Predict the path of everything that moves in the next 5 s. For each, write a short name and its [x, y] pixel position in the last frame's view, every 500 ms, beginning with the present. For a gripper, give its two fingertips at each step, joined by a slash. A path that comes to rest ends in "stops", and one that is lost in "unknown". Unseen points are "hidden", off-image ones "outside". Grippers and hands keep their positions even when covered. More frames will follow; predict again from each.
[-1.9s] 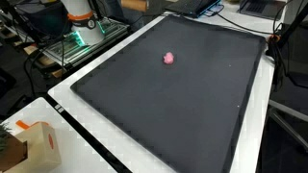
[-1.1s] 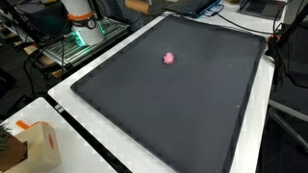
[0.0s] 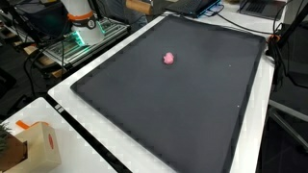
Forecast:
wooden roller: [139, 3] [139, 3] [139, 3] [149, 5] [158, 12] [159, 28] [153, 37] [151, 45] [153, 52] [157, 58] [160, 61]
gripper: outside outside outside outside outside [153, 18]/[159, 6] [144, 34]/[149, 21] [140, 48]/[144, 35] [142, 54]/[147, 41] [145, 60]/[150, 47] [149, 62]/[154, 50]

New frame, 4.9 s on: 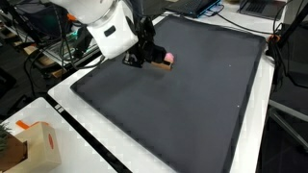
wooden roller: [160, 62] [159, 58] [158, 55] [159, 48] [165, 35] [164, 29] [164, 29] [164, 26] [167, 21] stops
gripper: [148, 62]/[153, 50] [151, 62]/[156, 50] [152, 55]/[157, 43] [153, 38]/[159, 28] [161, 18]/[165, 11] [163, 7]/[166, 4] [161, 6]/[164, 3] [163, 5]/[165, 2] outside outside outside/[174, 2]

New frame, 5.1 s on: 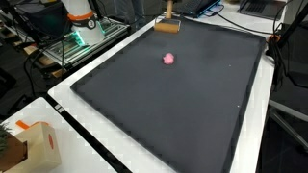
wooden roller: [167, 23] [169, 26] [171, 31] [173, 33] [175, 34] [177, 35] [179, 32] [181, 26] [184, 16] [184, 6] [182, 8]
gripper: outside/[173, 3] [173, 4]/[175, 8] [176, 10]/[178, 13] [178, 12]/[180, 16] [180, 13]/[183, 16] [183, 14]/[186, 15] [184, 11]/[188, 11] [185, 5]/[189, 4] outside outside outside

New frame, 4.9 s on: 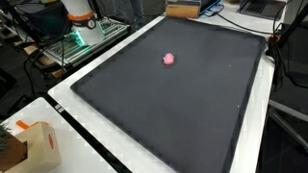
wooden roller: [183, 7] [180, 12] [174, 23] [170, 34] [170, 41] [169, 46] [169, 49] [170, 50] [170, 52] stops
gripper: outside outside [179, 6]/[178, 1] [175, 17]/[174, 12] [174, 26]/[172, 21] [174, 33]/[172, 28] [175, 34]/[173, 29] [174, 35]/[173, 31] [174, 37]/[174, 32] [174, 38]/[174, 33] [174, 39]/[174, 35]

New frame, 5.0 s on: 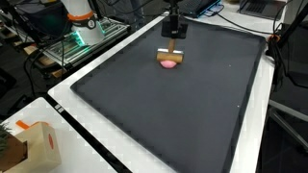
pink dough: [168, 62] [168, 64] [168, 66] [167, 67] [167, 63] [168, 60] [168, 62] [169, 63] [171, 63] [174, 63] [178, 62]
wooden roller: [170, 54] [170, 57] [170, 59] [169, 61] [168, 58] [168, 56] [170, 57] [171, 57] [174, 57] [177, 57] [182, 56]
gripper: [174, 39]/[174, 35] [175, 41]/[175, 37] [173, 46]/[174, 42] [172, 51]/[173, 45] [169, 47]/[170, 39] [171, 45]/[171, 38] [173, 46]/[173, 39] [176, 46]/[176, 39] [178, 47]/[179, 40] [181, 47]/[182, 39] [187, 46]/[187, 38]

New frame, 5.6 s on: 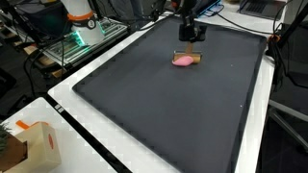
pink dough: [183, 61] [192, 60] [195, 61] stops
wooden roller: [188, 55] [198, 54] [204, 51] [206, 43] [208, 32] [210, 21] [208, 20] [205, 19] [205, 20] [205, 27] [205, 31]
gripper: [194, 42]/[193, 36] [205, 39]/[203, 33] [212, 37]/[210, 30] [209, 39]/[209, 31] [219, 22]/[219, 14] outside outside outside outside [215, 11]/outside [214, 24]/[217, 10]

